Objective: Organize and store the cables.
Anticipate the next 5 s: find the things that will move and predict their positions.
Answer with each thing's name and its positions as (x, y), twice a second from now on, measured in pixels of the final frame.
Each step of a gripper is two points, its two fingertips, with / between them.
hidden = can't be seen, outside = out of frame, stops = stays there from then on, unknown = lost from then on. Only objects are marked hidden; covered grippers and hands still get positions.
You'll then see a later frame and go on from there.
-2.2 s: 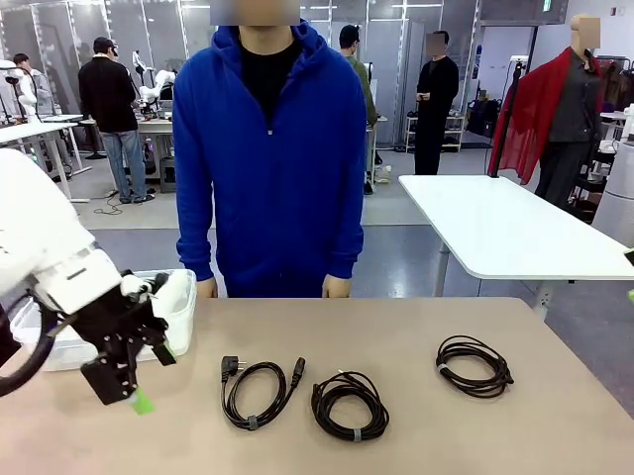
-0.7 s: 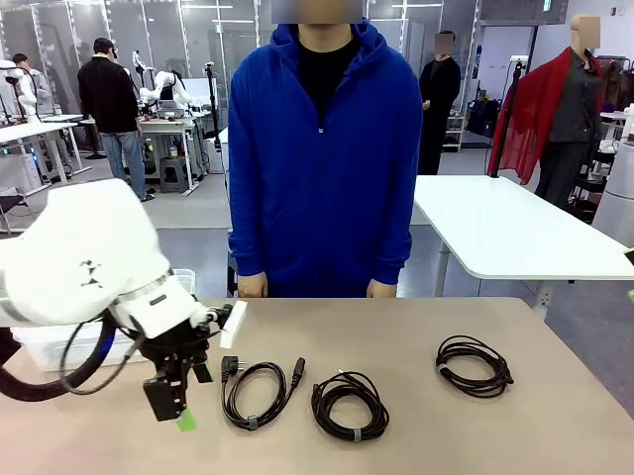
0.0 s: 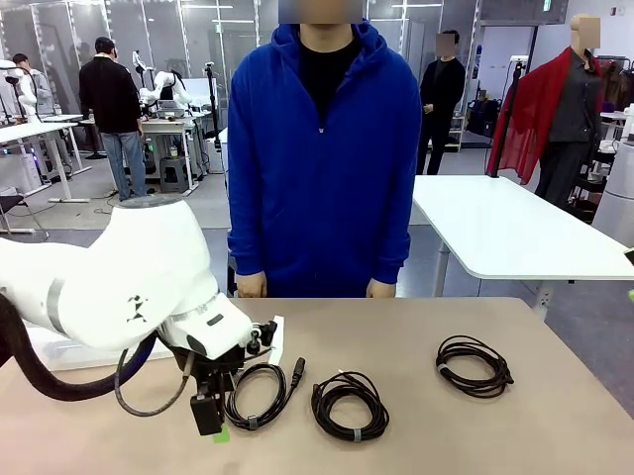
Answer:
black power cord with plug: (259, 393) (259, 393) (259, 393) (259, 393) (259, 393) (259, 384) (253, 376) (246, 369) (243, 341) (170, 239) (129, 245)
robot's left gripper: (222, 440)/(230, 392) (236, 442)/(241, 396) (247, 443)/(249, 399) (253, 430)/(253, 424) (253, 430)/(254, 425) (259, 425)/(259, 418) (237, 391)/(238, 384) (237, 396)/(238, 388) (233, 351)/(234, 344) (156, 254)/(158, 247) (94, 250)/(97, 243)

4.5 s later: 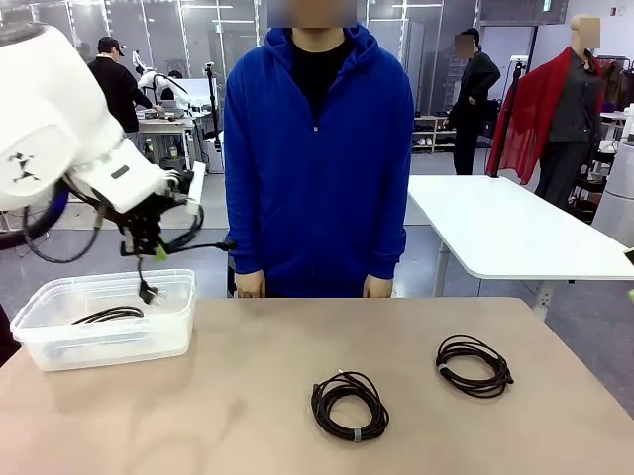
black power cord with plug: (170, 239) (129, 245) (96, 249) (99, 248) (97, 247) (91, 247) (95, 280) (116, 304) (122, 311) stops
robot's left gripper: (156, 254)/(158, 247) (94, 250)/(97, 243) (67, 244)/(70, 239) (71, 244)/(74, 239) (65, 241)/(69, 235) (60, 244)/(64, 239) (73, 282)/(76, 278) (91, 323)/(95, 319) (99, 330)/(109, 318) (94, 331)/(112, 311) (87, 330)/(106, 308)

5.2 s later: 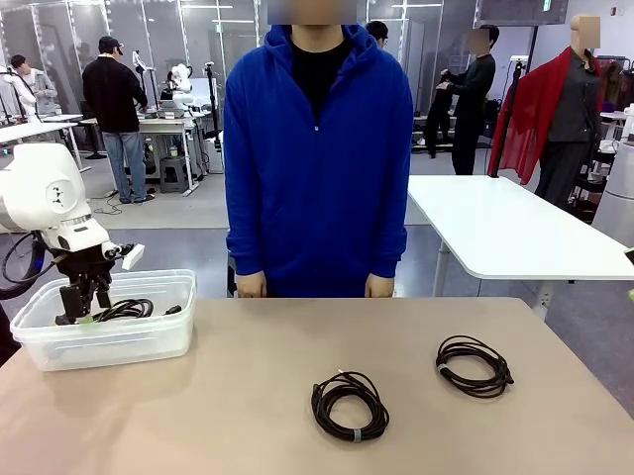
robot's left gripper: (87, 330)/(105, 308) (89, 330)/(107, 308) (89, 330)/(107, 308) (89, 330)/(107, 308) (89, 328)/(108, 305) (81, 292)/(93, 267) (61, 278)/(69, 250) (7, 270)/(10, 239) outside outside outside

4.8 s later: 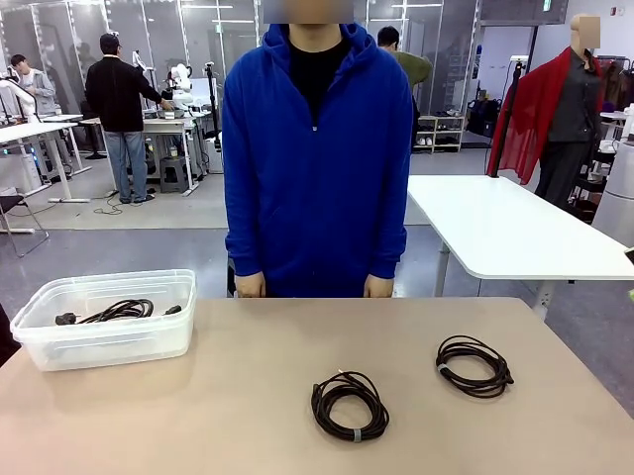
robot's left gripper: outside outside outside outside (18, 344)/(64, 303) (97, 385)/(127, 341) (98, 390)/(128, 345) (126, 392)/(153, 347) (229, 387)/(247, 347) (302, 390)/(304, 353) (322, 410)/(320, 371)

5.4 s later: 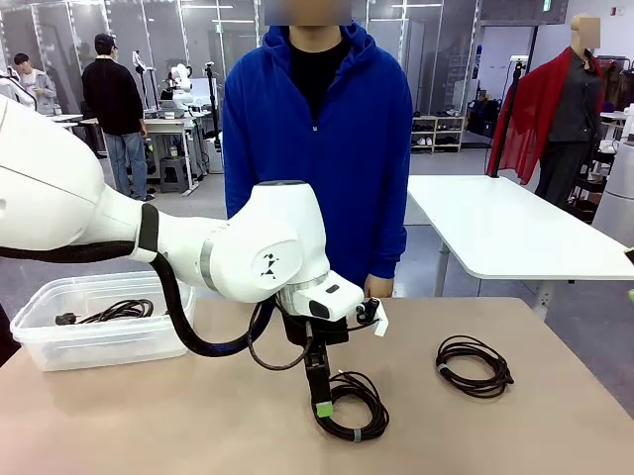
coiled black cable with grey strap: (350, 407) (350, 407) (350, 407) (350, 407) (350, 407) (350, 407) (348, 405) (346, 401) (342, 389) (328, 370) (320, 365)
robot's left gripper: (328, 414)/(325, 376) (346, 431)/(341, 393) (342, 427)/(337, 389) (357, 432)/(347, 394) (368, 439)/(354, 400) (365, 441)/(360, 427) (359, 435)/(358, 434) (361, 435)/(359, 430) (358, 417)/(357, 412) (333, 396)/(333, 391) (335, 401)/(334, 395)

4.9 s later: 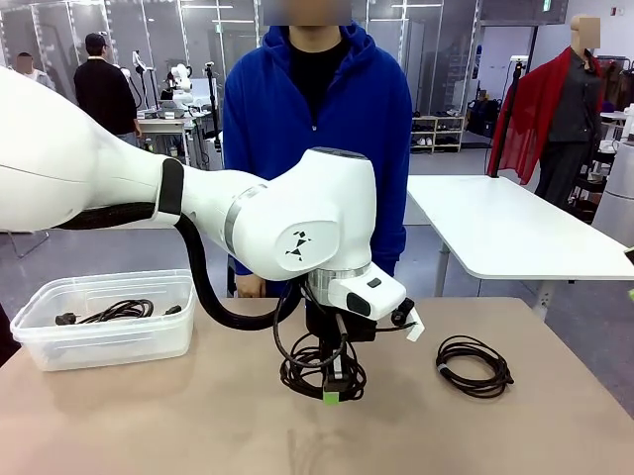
coiled black cable with grey strap: (323, 369) (307, 351) (267, 330) (189, 307) (153, 296) (148, 293) (148, 292) (129, 269) (105, 246) (96, 252) (98, 273)
robot's left gripper: (334, 401)/(334, 396) (331, 398)/(331, 393) (273, 352)/(275, 346) (171, 331)/(175, 326) (126, 324)/(129, 319) (129, 326)/(132, 321) (130, 321)/(133, 316) (108, 281)/(111, 276) (96, 267)/(98, 263) (94, 267)/(95, 264) (98, 283)/(98, 281)

